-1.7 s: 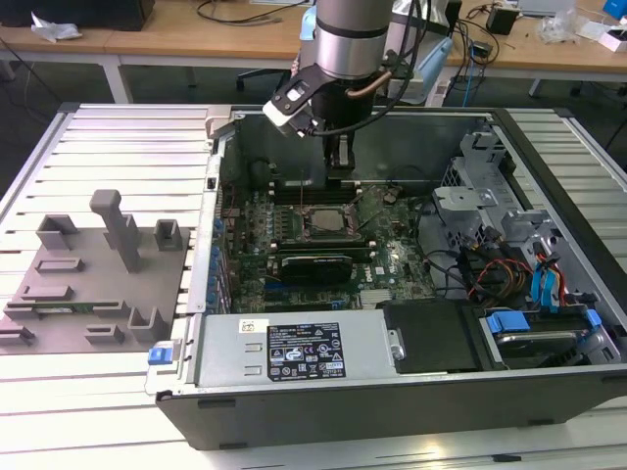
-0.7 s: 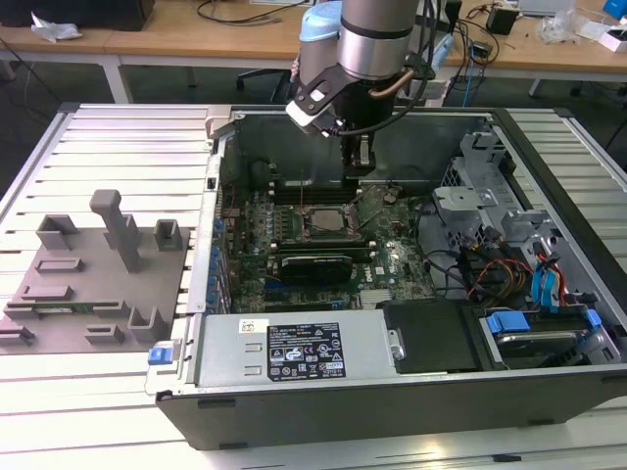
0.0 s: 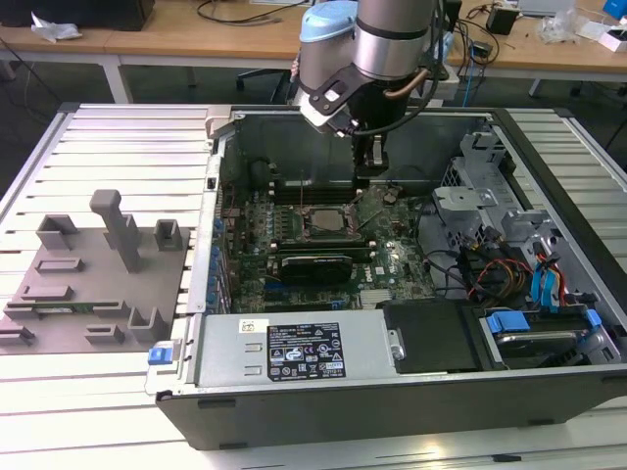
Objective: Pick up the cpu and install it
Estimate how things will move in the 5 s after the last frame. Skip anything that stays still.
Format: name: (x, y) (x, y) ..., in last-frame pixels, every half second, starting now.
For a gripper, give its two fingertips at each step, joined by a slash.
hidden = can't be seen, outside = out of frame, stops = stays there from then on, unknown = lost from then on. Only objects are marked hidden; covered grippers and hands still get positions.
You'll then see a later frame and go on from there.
gripper: (360, 199)/(360, 199) (366, 199)/(366, 198) (374, 198)/(374, 198) (386, 198)/(386, 198) (391, 201)/(391, 201) (395, 206)/(395, 206) (393, 212)/(393, 211) (389, 213)/(389, 212) (383, 213)/(383, 213) (379, 213)/(378, 213) (378, 213)/(378, 213)

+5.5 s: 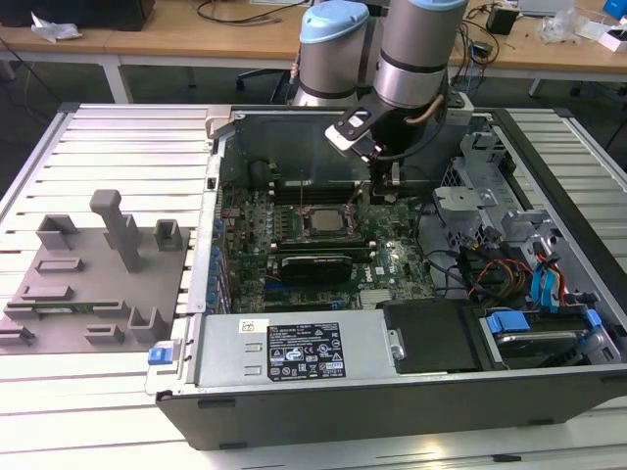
metal CPU socket retention bracket: (356, 203) (352, 202) (347, 204) (341, 209) (334, 214) (329, 218) stops
gripper: (373, 213)/(372, 213) (368, 213)/(368, 213) (361, 214)/(361, 213) (360, 214)/(360, 213) (347, 215)/(347, 215) (340, 218)/(340, 218) (336, 220)/(336, 219) stops

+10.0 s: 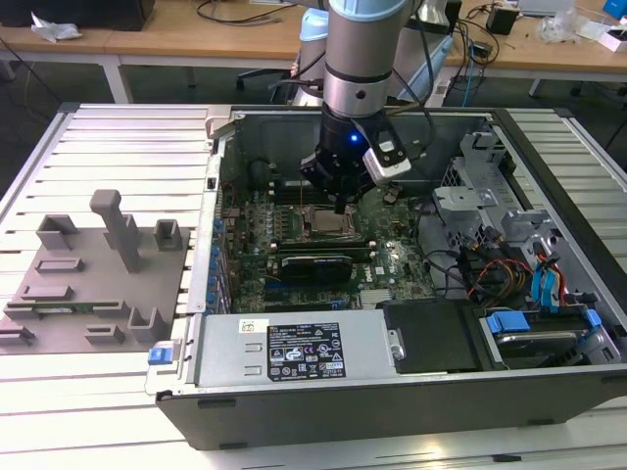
gripper: (339, 222)/(339, 222) (339, 222)/(339, 222) (339, 222)/(339, 222) (331, 224)/(331, 224) (319, 229)/(319, 229) (316, 231)/(315, 231) (313, 232)/(312, 232) (310, 233)/(310, 233) stops

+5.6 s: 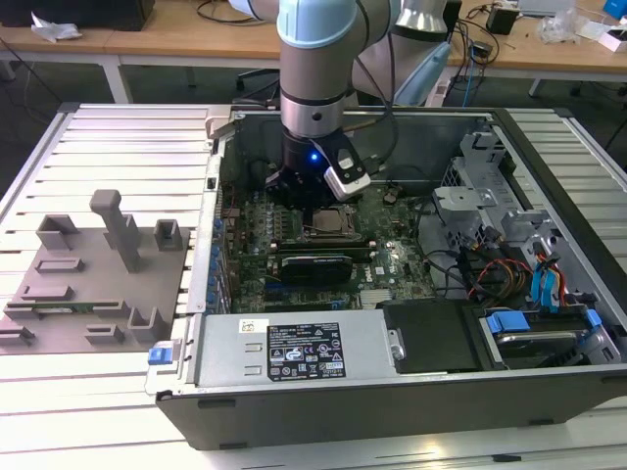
gripper: (307, 235)/(306, 235) (306, 235)/(306, 235) (306, 235)/(306, 235) (306, 232)/(306, 232) (307, 226)/(306, 226) (307, 225)/(306, 225) (311, 225)/(310, 225) (318, 225)/(318, 225) (327, 225)/(327, 225) stops

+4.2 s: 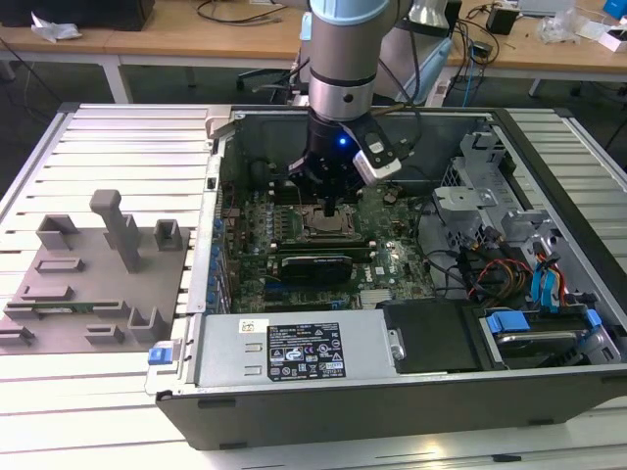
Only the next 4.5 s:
gripper: (329, 225)/(329, 225) (330, 225)/(330, 225) (331, 220)/(330, 220) (331, 217)/(331, 217) (331, 216)/(331, 216) (331, 216)/(331, 216) (331, 215)/(331, 216) (333, 203)/(332, 203) (324, 203)/(323, 203) (313, 203)/(313, 203)

